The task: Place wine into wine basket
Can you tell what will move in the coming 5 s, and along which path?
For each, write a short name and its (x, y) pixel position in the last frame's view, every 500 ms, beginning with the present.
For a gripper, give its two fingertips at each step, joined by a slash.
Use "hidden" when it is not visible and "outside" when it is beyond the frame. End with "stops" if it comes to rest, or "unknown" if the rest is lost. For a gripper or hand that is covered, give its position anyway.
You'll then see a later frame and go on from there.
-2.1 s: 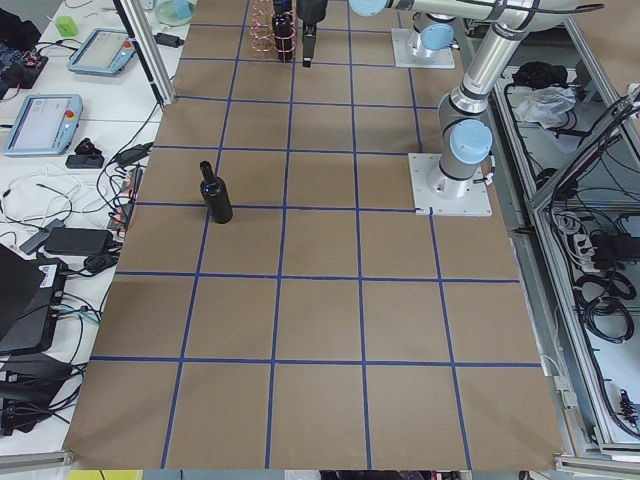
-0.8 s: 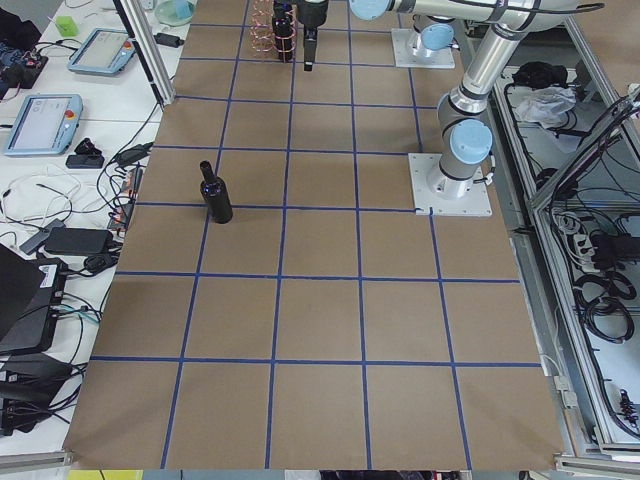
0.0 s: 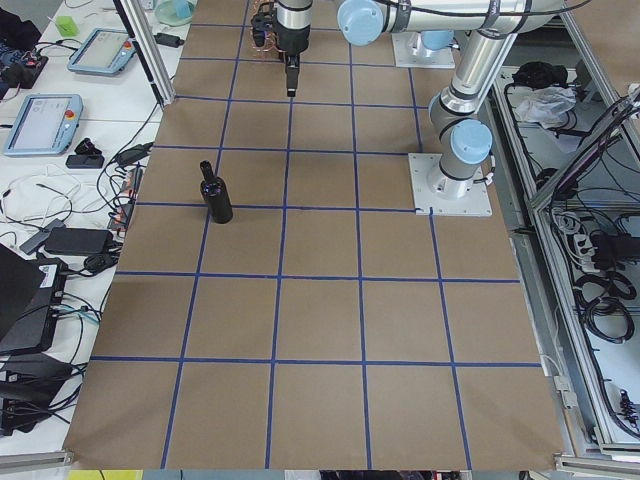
dark wine bottle: (216, 197) (216, 197) (216, 197) (216, 197) (216, 197) (216, 197) (216, 197) (216, 196) (224, 171) (232, 145) (257, 122)
robot's left gripper: (289, 99)/(290, 77) (251, 129)/(254, 105) (222, 159)/(227, 132) (207, 176)/(212, 150) (202, 184)/(207, 158) (204, 186)/(207, 165) (208, 185)/(211, 167) (208, 182)/(210, 171) (209, 170)/(211, 161) (227, 129)/(227, 121) (258, 93)/(258, 85)

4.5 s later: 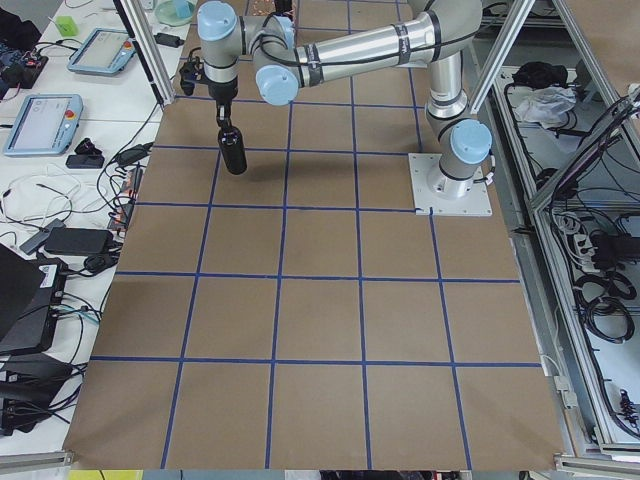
dark wine bottle: (231, 146) (256, 123) (281, 99) (297, 87) stops
robot's left gripper: (226, 131)/(227, 122) (257, 94)/(257, 86) (285, 72)/(284, 66) (299, 70)/(297, 64) (303, 70)/(302, 63) (300, 71)/(298, 53) (285, 65)/(281, 45) (272, 84)/(270, 62) (275, 93)/(271, 71) (279, 99)/(275, 77) (284, 97)/(280, 75)
robot's right gripper: outside outside outside outside outside outside outside outside (300, 22)/(303, 8) (302, 58)/(305, 41) (303, 67)/(306, 49)

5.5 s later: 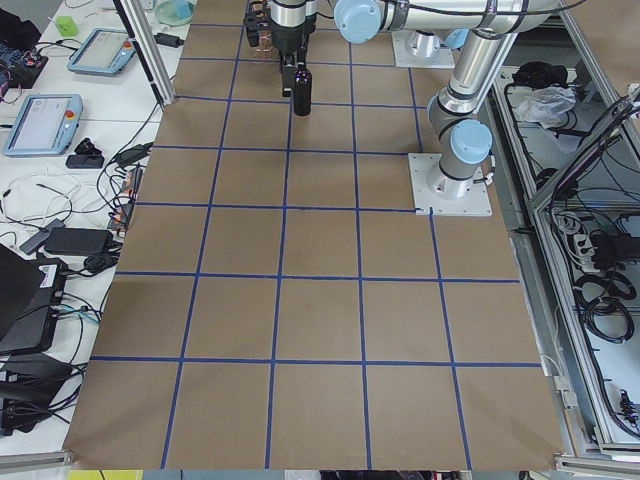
dark wine bottle: (302, 87) (302, 82) (301, 77) (302, 61) (303, 31) hidden hidden hidden hidden hidden hidden
robot's left gripper: (287, 96)/(283, 74) (289, 96)/(286, 74) (292, 96)/(289, 74) (299, 96)/(295, 74) (307, 76)/(302, 56) (311, 71)/(307, 51) (312, 67)/(311, 47) (312, 75)/(311, 55) stops
robot's right gripper: (302, 67)/(304, 52) (302, 67)/(304, 56) (302, 64)/(303, 59) (305, 23)/(306, 18) outside outside outside outside outside stops

